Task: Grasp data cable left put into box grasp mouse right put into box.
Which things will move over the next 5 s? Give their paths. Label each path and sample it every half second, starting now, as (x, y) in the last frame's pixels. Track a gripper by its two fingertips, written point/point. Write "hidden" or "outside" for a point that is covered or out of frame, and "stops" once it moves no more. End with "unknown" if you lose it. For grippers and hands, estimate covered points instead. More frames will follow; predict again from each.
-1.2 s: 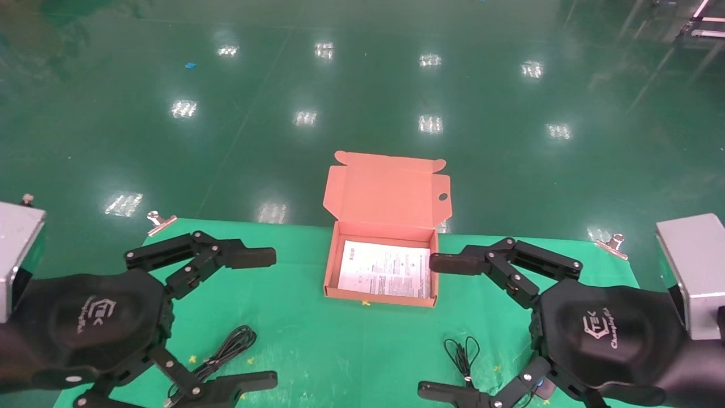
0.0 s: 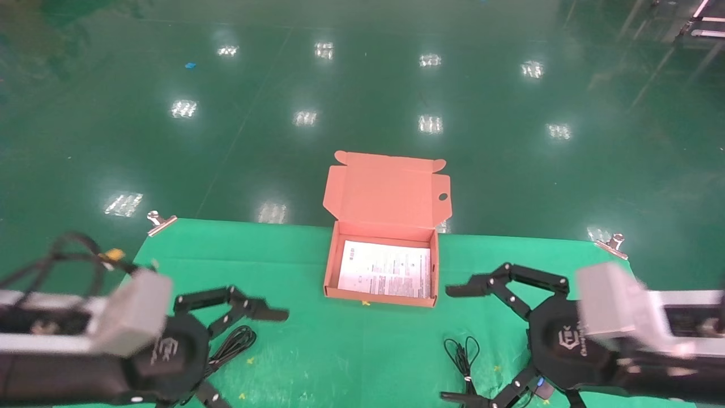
bundled black cable: (211, 365) (211, 365) (211, 365) (211, 365) (211, 365) (211, 365) (211, 364) (210, 363) (200, 362) (197, 293) (195, 206)
black wired mouse: (468, 384) (468, 384) (468, 384) (468, 384) (467, 384) (465, 384) (461, 384) (458, 384) (458, 383) (463, 293) (469, 181)
robot's left gripper: outside/(284, 324) outside/(261, 348) (236, 402)/(239, 352) (212, 388)/(204, 347) (208, 395)/(198, 354) (210, 396)/(200, 357) (210, 391)/(203, 361) (210, 382)/(207, 369) (199, 376)/(198, 370) (169, 318)/(168, 311) (189, 202)/(187, 195)
robot's right gripper: (446, 385)/(448, 302) (503, 404)/(487, 340) (513, 391)/(488, 343) (482, 381)/(456, 343) (477, 388)/(449, 352) (475, 387)/(449, 353) (470, 382)/(451, 357) (462, 375)/(454, 364) (465, 363)/(463, 361) (516, 288)/(515, 285) (503, 131)/(502, 129)

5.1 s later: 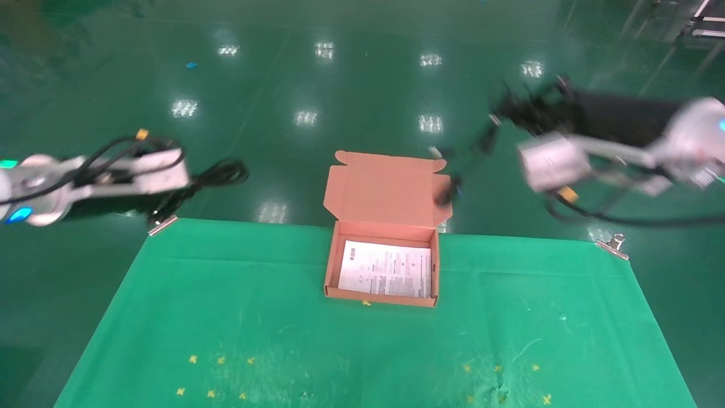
bundled black cable: (195, 189) (197, 175) (200, 161) (201, 155) (205, 158) (218, 160) (230, 162) (312, 188) (366, 218) (379, 240) (378, 245)
black wired mouse: (470, 159) (440, 170) (410, 181) (387, 209) (379, 242) (378, 250) (376, 258) stops
robot's left gripper: (196, 182)/(194, 176) (217, 130)/(215, 123) (212, 142)/(210, 136) (193, 163)/(191, 156) (192, 164)/(190, 158) (191, 165)/(190, 158) (211, 161)/(209, 154) (287, 165)/(286, 158) (367, 225)/(368, 219) (368, 231)/(370, 222) (336, 177)/(338, 157)
robot's right gripper: (486, 107)/(486, 104) (428, 68)/(427, 65) (408, 95)/(407, 93) (399, 162)/(398, 159) (393, 208)/(393, 206) (389, 221)/(389, 218) (407, 202)/(407, 193) (450, 167)/(449, 138) (454, 173)/(453, 131) (454, 174)/(453, 130) (457, 159)/(455, 114)

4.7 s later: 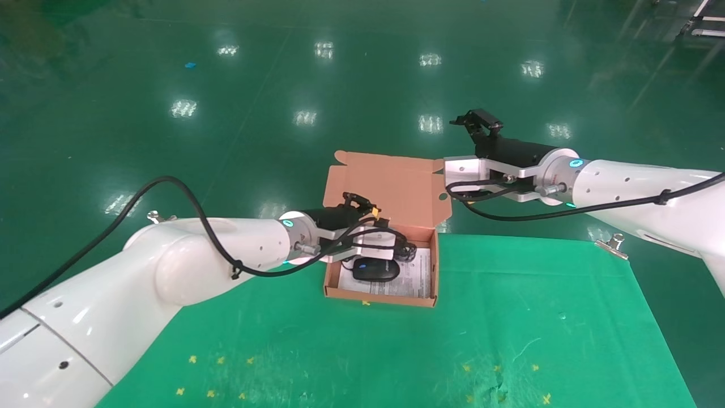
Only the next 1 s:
robot's left gripper: (363, 221)/(365, 209) (315, 153)/(316, 126) (299, 190)/(295, 152)
robot's right gripper: (454, 172)/(454, 129) (458, 152)/(455, 107) (448, 180)/(450, 135)

